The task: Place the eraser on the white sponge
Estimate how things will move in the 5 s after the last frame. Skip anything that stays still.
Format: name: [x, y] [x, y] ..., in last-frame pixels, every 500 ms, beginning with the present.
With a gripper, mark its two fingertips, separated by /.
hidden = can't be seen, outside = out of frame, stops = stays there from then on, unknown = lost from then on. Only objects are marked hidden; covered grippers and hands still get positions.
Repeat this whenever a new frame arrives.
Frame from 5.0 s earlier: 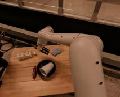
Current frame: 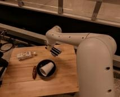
black eraser with white stripes: [53, 50] [54, 50] [53, 51] [52, 51] [50, 52] [50, 54] [55, 51] [58, 46] [58, 46] [58, 47] [58, 47]
robot's right gripper: [49, 48]/[49, 47] [49, 49]/[49, 48] [50, 47]/[50, 47] [48, 50]/[48, 49] [46, 52]/[46, 51] [45, 53]/[45, 52] [52, 48]/[52, 48] [56, 44]/[56, 43] [55, 45]/[56, 44] stops

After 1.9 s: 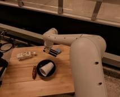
black eraser with white stripes: [51, 52] [49, 55] [54, 52] [58, 47] [58, 46] [58, 47] [58, 47] [57, 48] [56, 48] stops
robot's right gripper: [47, 51]/[47, 50] [45, 53]/[45, 53] [50, 50]/[50, 49] [56, 44]/[56, 44] [55, 45]/[56, 43] [55, 45]/[56, 44] [54, 46]/[55, 44] [53, 46]/[54, 45] [53, 47]/[54, 45] [53, 48]/[54, 45] [51, 49]/[54, 44]

